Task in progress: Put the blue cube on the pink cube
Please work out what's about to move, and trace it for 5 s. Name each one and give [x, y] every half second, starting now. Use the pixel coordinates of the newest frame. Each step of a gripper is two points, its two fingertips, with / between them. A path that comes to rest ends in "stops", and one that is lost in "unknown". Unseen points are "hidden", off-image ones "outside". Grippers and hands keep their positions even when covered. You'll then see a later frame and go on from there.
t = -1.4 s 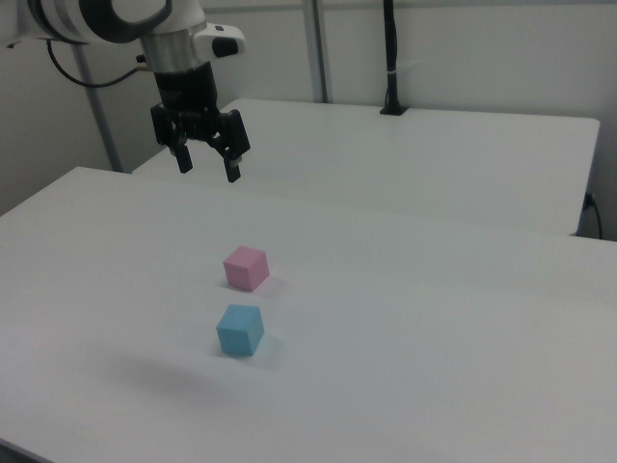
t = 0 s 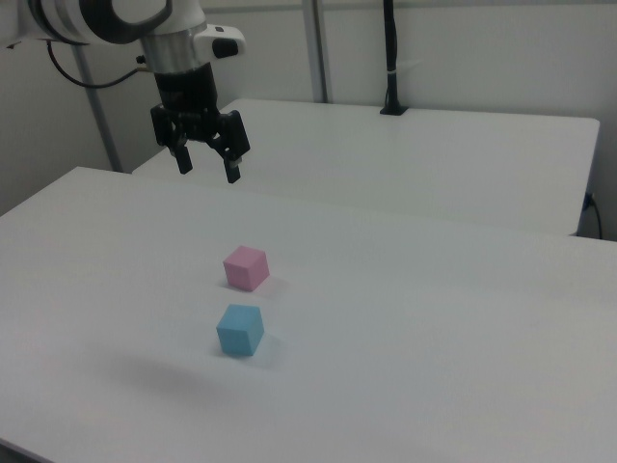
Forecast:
blue cube: [240, 330] [240, 330] [240, 330] [240, 330] [239, 303] [239, 272] [238, 241] [235, 239] [235, 238] [239, 242] [242, 245]
gripper: [235, 180]/[190, 173] [248, 204]/[195, 205] [250, 274]/[197, 272] [265, 317]/[218, 313] [256, 327]/[214, 320] [249, 324]/[225, 319] [252, 248]/[228, 243] [251, 241]/[228, 236] [248, 247]/[227, 241] [255, 249]/[224, 243] [263, 211]/[230, 203]

